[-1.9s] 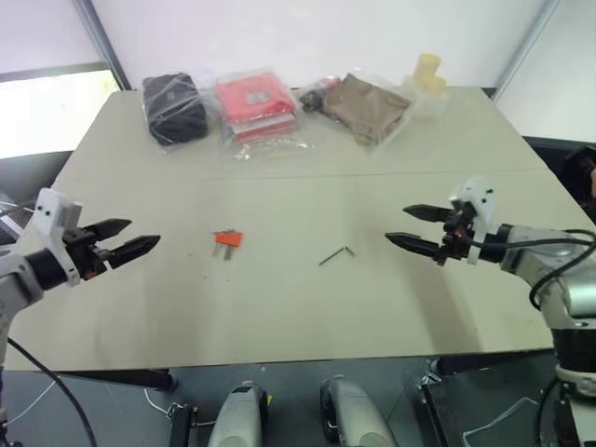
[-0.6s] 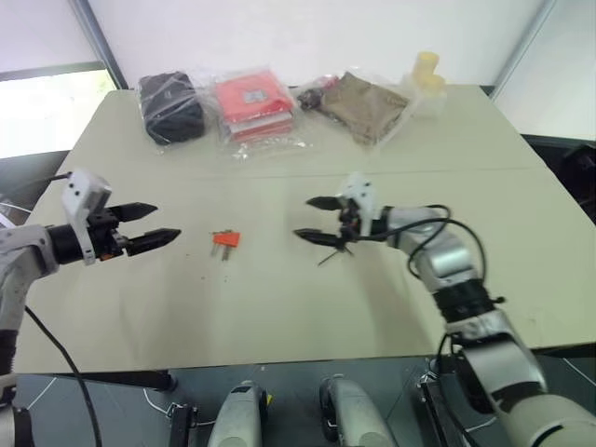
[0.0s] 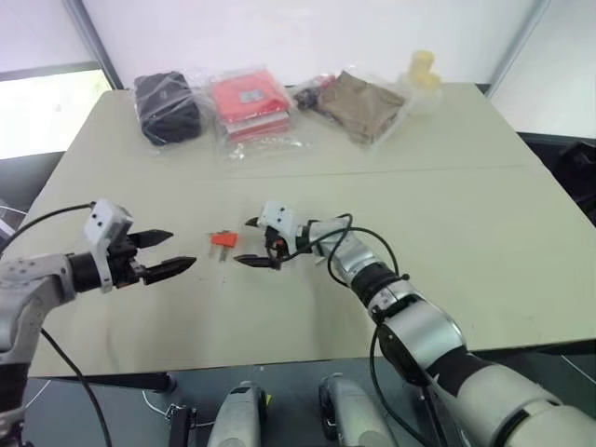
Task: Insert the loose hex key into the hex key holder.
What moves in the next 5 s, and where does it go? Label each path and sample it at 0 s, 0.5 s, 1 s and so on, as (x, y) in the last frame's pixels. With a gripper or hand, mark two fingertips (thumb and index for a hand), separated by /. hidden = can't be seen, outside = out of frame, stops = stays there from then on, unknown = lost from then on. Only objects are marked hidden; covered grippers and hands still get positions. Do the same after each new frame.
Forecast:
orange hex key holder: (223, 242) (220, 243) (209, 248) (209, 246) (218, 217) (274, 204) (295, 205) (299, 204) (304, 202) stops
left gripper: (174, 234)/(197, 259) (176, 242)/(202, 265) (178, 242)/(206, 263) (179, 240)/(207, 260) (183, 230)/(211, 249) (227, 199)/(248, 220) (275, 185)/(289, 209) (294, 187)/(307, 211) (305, 194)/(311, 203) (303, 193)/(312, 207) (307, 199)/(314, 206)
right gripper: (245, 223)/(233, 258) (237, 226)/(223, 261) (220, 237)/(213, 258) (221, 238)/(215, 254) (231, 222)/(226, 209) (287, 210)/(280, 195) (308, 212)/(302, 197) (313, 211)/(307, 196) (316, 208)/(311, 193) stops
human hand on the left: outside outside (573, 168)/(562, 167) (547, 139)/(538, 142) outside (542, 124)/(531, 129) (555, 139)/(546, 144) (564, 142)/(555, 149) stops

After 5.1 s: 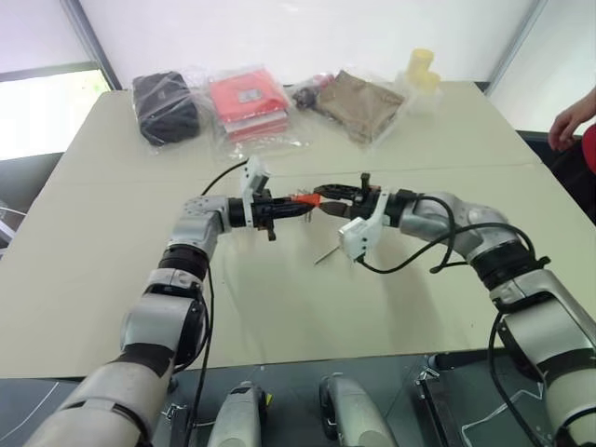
orange hex key holder: (305, 201) (302, 197) (299, 193) (281, 200) (264, 206) (259, 213) (260, 213) (263, 209) (269, 206) (277, 202) (264, 215)
L-shaped metal hex key: (332, 254) (332, 254) (332, 254) (335, 254) (337, 254) (337, 254) (337, 254) (334, 244) (326, 233) (314, 223) (320, 220)
left gripper: (308, 200)/(315, 206) (306, 195)/(311, 201) (303, 191)/(307, 197) (285, 199)/(290, 204) (269, 206)/(275, 210) (264, 213)/(269, 217) (265, 214)/(270, 218) (269, 210)/(273, 214) (275, 206)/(280, 211) (282, 202)/(288, 207) (268, 216)/(274, 220)
right gripper: (319, 206)/(314, 190) (317, 216)/(313, 189) (317, 223)/(312, 190) (350, 226)/(331, 219) (376, 223)/(346, 236) (346, 240)/(320, 249) (346, 253)/(319, 264) (337, 237)/(311, 247) (327, 226)/(307, 235) (314, 220)/(309, 223) (320, 219)/(317, 222)
human hand on the left: (562, 143)/(554, 150) (561, 143)/(554, 150) (563, 144)/(555, 151) (568, 147)/(560, 154) (573, 149)/(565, 157) (575, 151)/(568, 159) (574, 151)/(566, 158) (570, 151)/(563, 159) (562, 150)/(554, 159) (551, 149)/(544, 157) (556, 153)/(548, 161)

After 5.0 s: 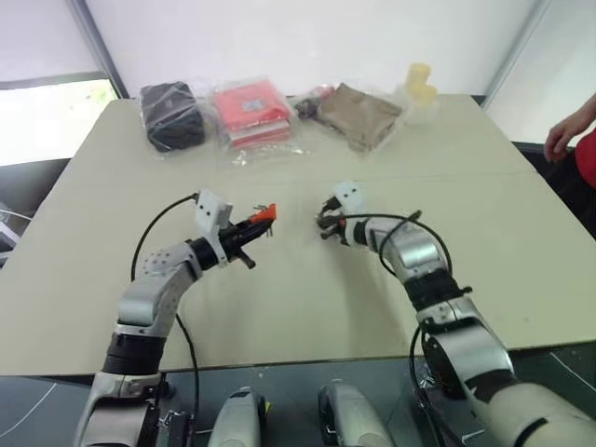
orange hex key holder: (264, 215) (270, 210) (278, 211) (287, 212) (291, 216) (291, 220) (290, 219) (290, 218) (299, 205) (313, 194) (323, 189)
L-shaped metal hex key: (320, 220) (383, 187) (387, 195) (392, 204) (399, 218) (399, 237) (398, 241) (392, 234) (364, 187) (340, 149) (338, 153)
left gripper: (268, 216)/(274, 220) (274, 211)/(278, 215) (282, 212)/(287, 216) (290, 214)/(295, 217) (295, 217)/(300, 221) (295, 220)/(300, 224) (295, 219)/(299, 223) (294, 218)/(299, 222) (304, 205)/(309, 208) (317, 195)/(322, 198) (327, 190)/(332, 194)
right gripper: (320, 219)/(317, 222) (382, 183)/(378, 184) (386, 192)/(382, 194) (390, 201)/(387, 203) (397, 215)/(391, 219) (398, 234)/(383, 244) (397, 234)/(381, 245) (387, 229)/(382, 233) (361, 180)/(357, 182) (339, 140)/(335, 141) (336, 142)/(332, 144)

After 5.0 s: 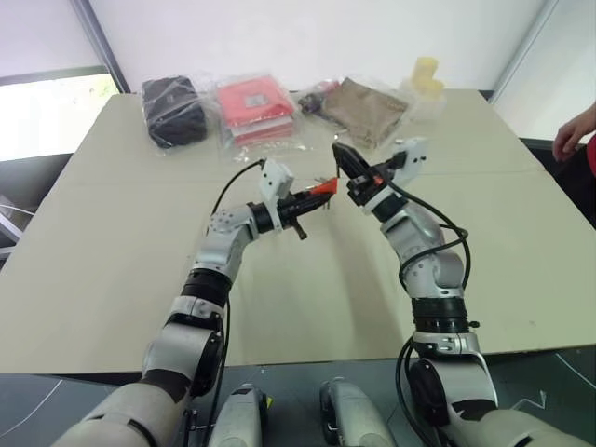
orange hex key holder: (323, 189) (323, 190) (326, 191) (327, 190) (330, 188) (326, 180) (325, 174) (326, 170) (327, 167) (330, 169) (305, 188)
L-shaped metal hex key: (338, 153) (336, 155) (333, 156) (337, 159) (340, 160) (341, 148) (341, 140) (342, 136) (343, 133) (338, 172) (314, 190)
left gripper: (327, 190)/(332, 194) (327, 191)/(332, 195) (330, 192)/(335, 196) (330, 191)/(335, 196) (331, 190)/(335, 195) (327, 183)/(332, 187) (327, 176)/(332, 180) (329, 171)/(335, 175) (331, 167)/(336, 170) (334, 169)/(340, 172) (309, 189)/(315, 194)
right gripper: (336, 142)/(332, 144) (334, 143)/(331, 145) (332, 145)/(327, 147) (334, 146)/(330, 148) (336, 150)/(332, 152) (340, 139)/(336, 140) (342, 131)/(338, 133) (344, 129)/(339, 131) (345, 126)/(340, 128) (352, 122)/(322, 128) (359, 160)/(334, 190)
human hand on the left: (564, 153)/(557, 160) (565, 152)/(558, 159) (563, 150)/(556, 157) (551, 131)/(544, 141) (550, 128)/(544, 138) (554, 132)/(547, 140) (554, 132)/(548, 141) (553, 128)/(547, 137) (549, 125)/(545, 134) (559, 148)/(550, 156) (572, 165)/(562, 171)

